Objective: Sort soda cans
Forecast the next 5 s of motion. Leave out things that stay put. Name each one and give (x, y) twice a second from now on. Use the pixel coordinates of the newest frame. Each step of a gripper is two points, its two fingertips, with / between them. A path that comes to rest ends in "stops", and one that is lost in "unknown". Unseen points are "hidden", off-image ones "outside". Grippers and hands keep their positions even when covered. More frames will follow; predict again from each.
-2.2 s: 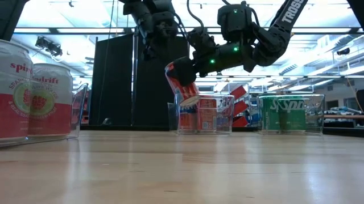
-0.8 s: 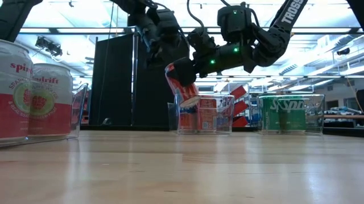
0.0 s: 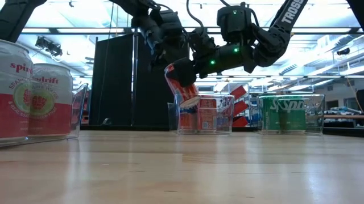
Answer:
orange Fanta can: (182, 84) (179, 81) (175, 79) (181, 83) (185, 101) (186, 108) (186, 112) (187, 113) (187, 113) (187, 113) (184, 113)
robot's left gripper: (175, 79)/(183, 64) (174, 80)/(178, 71) (167, 76)/(172, 68) (173, 76)/(177, 72) (178, 93)/(180, 92) (178, 102)/(180, 102) (181, 101)/(184, 101) (187, 91)/(189, 92) (190, 82)/(191, 81) (179, 60)/(181, 58) (152, 48)/(152, 44)
robot's right gripper: (169, 73)/(180, 69) (169, 72)/(180, 67) (178, 63)/(193, 57) (207, 65)/(215, 61) (217, 71)/(218, 71) (216, 71)/(216, 71) (216, 71)/(216, 71) (228, 64)/(228, 64) (220, 72)/(220, 72) (201, 96)/(201, 96) (182, 100)/(182, 100)

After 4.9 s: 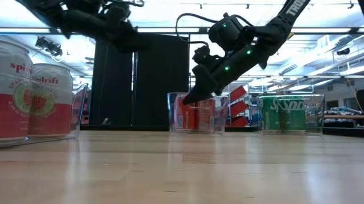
clear plastic bin: (197, 114) (189, 114) stops
clear plastic bin: (291, 114) (291, 114) (291, 114) (291, 114) (288, 114) (279, 114) (273, 114) (268, 114) (261, 114) (254, 114) (248, 114)
green Sprite can: (271, 113) (271, 113) (271, 113) (271, 113) (268, 113) (261, 113) (255, 113) (250, 113) (243, 113) (236, 113) (230, 113)
green Sprite can: (293, 114) (293, 114) (293, 114) (293, 114) (291, 114) (283, 114) (275, 114) (267, 114) (260, 114) (253, 114) (247, 114)
robot's left gripper: (155, 46)/(155, 43) (149, 53)/(149, 49) (150, 50)/(148, 46) stops
robot's right gripper: (186, 103)/(186, 103) (165, 91)/(165, 91) (227, 76)/(227, 76) (293, 80)/(293, 80) (312, 100)/(312, 100) (298, 110)/(298, 110) (277, 107)/(277, 107) (277, 104)/(277, 104) (291, 107)/(291, 107) (270, 116)/(270, 116) (260, 115)/(260, 115)

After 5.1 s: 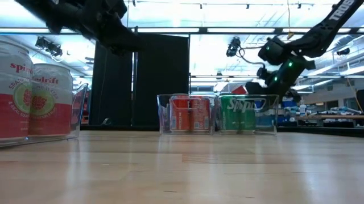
clear plastic bin: (28, 108) (28, 108) (28, 108) (40, 106) (60, 104) (72, 105) (72, 105) (72, 105) (72, 105) (97, 110) (115, 112)
pink and white Spindrift can: (8, 92) (8, 92) (8, 92) (33, 96) (91, 103) (107, 105) (107, 105) (107, 105) (107, 105) (122, 108) (136, 110)
pink and white Spindrift can: (49, 101) (49, 101) (49, 101) (69, 103) (106, 107) (113, 109) (113, 109) (113, 109) (113, 109) (131, 111) (143, 112)
pink and white Spindrift can: hidden hidden hidden (1, 97) (52, 102) (71, 105) (71, 105) (71, 105) (71, 105) (93, 109) (111, 110)
robot's left gripper: (148, 48)/(146, 43) (105, 51)/(104, 50) (79, 83)/(79, 83) (95, 101)/(95, 101) (123, 95)/(123, 95) (131, 92)/(131, 92) (122, 51)/(122, 51) (40, 8)/(39, 8) (7, 75)/(7, 75) (51, 91)/(51, 91) (91, 81)/(91, 81)
robot's right gripper: (259, 112)/(259, 112) (253, 82)/(253, 82) (247, 72)/(247, 72) stops

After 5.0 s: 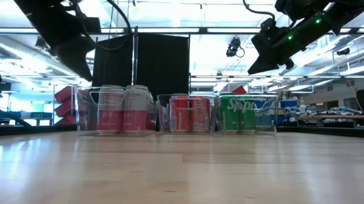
clear plastic bin: (187, 114) (187, 114) (187, 114) (187, 114) (191, 114) (194, 114) stops
clear plastic bin: (247, 114) (247, 114) (247, 114) (247, 114) (250, 114) (253, 114) stops
green Sprite can: (229, 113) (229, 113) (229, 113) (229, 113) (232, 113) (235, 113) stops
clear plastic bin: (115, 112) (115, 112) (115, 112) (126, 113) (131, 114) (135, 114) stops
pink and white Spindrift can: (136, 110) (136, 110) (136, 110) (144, 112) (148, 112) (152, 112) stops
pink and white Spindrift can: (143, 112) (143, 112) (143, 112) (150, 113) hidden hidden hidden hidden hidden hidden hidden
pink and white Spindrift can: (111, 110) (111, 110) (111, 110) (122, 112) (126, 112) (130, 112) stops
robot's left gripper: (91, 81)/(91, 81) (102, 69)/(102, 69) (101, 105)/(101, 105) (116, 113)/(116, 113) (128, 112)/(128, 112) (139, 101)/(139, 101) (147, 81)/(147, 81) (140, 92)/(140, 92) (127, 112)/(127, 112) stops
robot's right gripper: (248, 73)/(248, 73) (248, 73)/(248, 73) (248, 73)/(248, 73) (248, 73)/(248, 73) (249, 74)/(249, 74) (245, 73)/(245, 73) (244, 72)/(244, 72) (261, 80)/(261, 80) (282, 95)/(282, 95) (270, 99)/(270, 99) (264, 100)/(264, 100)

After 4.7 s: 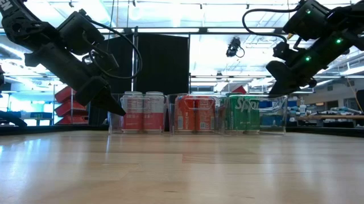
clear plastic bin: (196, 114) (195, 114) (195, 114) (193, 114) (190, 114) (187, 114) stops
clear plastic bin: (254, 114) (254, 114) (254, 114) (252, 114) (249, 114) stops
clear plastic bin: (137, 114) (136, 114) (136, 114) (134, 114) (131, 114) stops
pink and white Spindrift can: (154, 112) (153, 112) (153, 112) (151, 112) (148, 112) stops
pink and white Spindrift can: (133, 112) (132, 112) (132, 112) (130, 112) (128, 112) stops
robot's left gripper: (125, 114)/(125, 114) (126, 102)/(126, 102) (125, 84)/(125, 84) (124, 83)/(124, 83) (124, 83)/(124, 83) (127, 61)/(127, 61) (130, 49)/(130, 49) (132, 50)/(132, 50) (127, 42)/(127, 42) (105, 39)/(105, 39) (98, 42)/(98, 42)
robot's right gripper: (269, 99)/(269, 99) (260, 99)/(260, 99) (258, 88)/(258, 88) (294, 103)/(294, 103) (281, 104)/(281, 104) (274, 90)/(274, 90) (258, 76)/(258, 76) (268, 68)/(268, 68) (283, 58)/(283, 58) (282, 56)/(282, 56) (280, 59)/(280, 59)

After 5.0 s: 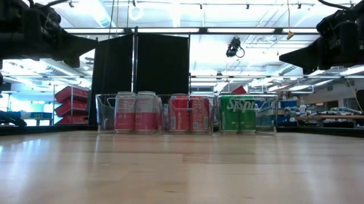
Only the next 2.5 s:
robot's left gripper: (98, 42)/(98, 42) (97, 46)/(97, 46) (97, 51)/(97, 50) stops

